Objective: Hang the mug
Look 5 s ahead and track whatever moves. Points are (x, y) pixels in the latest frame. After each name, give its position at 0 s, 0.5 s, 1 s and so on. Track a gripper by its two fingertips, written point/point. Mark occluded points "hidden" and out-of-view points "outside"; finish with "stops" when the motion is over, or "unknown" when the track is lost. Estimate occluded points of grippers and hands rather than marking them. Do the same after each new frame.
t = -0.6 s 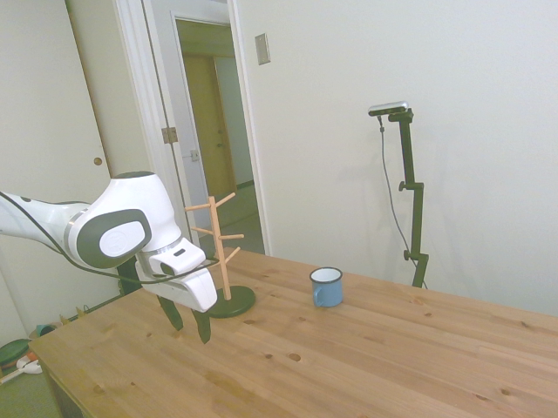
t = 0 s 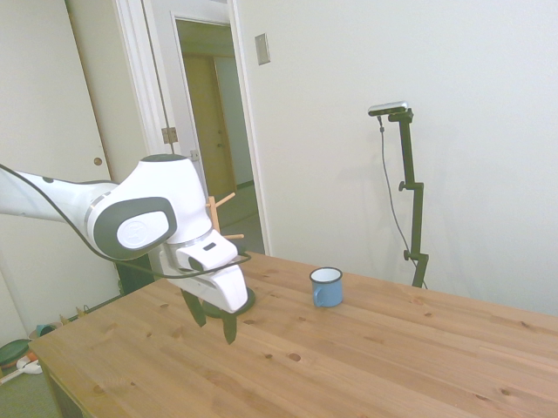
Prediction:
blue mug: (326, 287) (326, 287) (326, 287) (326, 287) (326, 287) (326, 287) (326, 287) (326, 287) (325, 286) (322, 277) (319, 269)
gripper: (234, 337)/(208, 321) (306, 279)/(276, 267) (338, 253)/(309, 246) (377, 273)/(347, 265) (369, 277)/(339, 269) (348, 278)/(321, 271) (352, 287)/(325, 280) (355, 288)/(328, 281) (350, 286)/(330, 281) (340, 281)/(333, 279) (333, 272)/(333, 272)

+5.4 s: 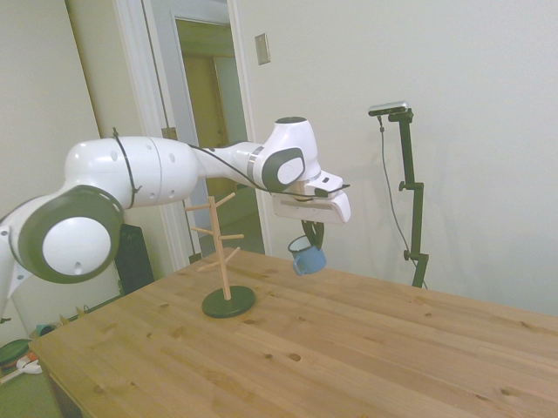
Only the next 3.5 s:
blue mug: (307, 255) (266, 233) (261, 235) (255, 232) (249, 229) (244, 231) (240, 238) (226, 261)
gripper: (318, 246)/(318, 246) (276, 223)/(276, 223) (270, 224)/(270, 224) (264, 219)/(263, 219) (259, 214)/(259, 214) (253, 219)/(253, 219) (253, 226)/(253, 226) (256, 231)/(250, 230)

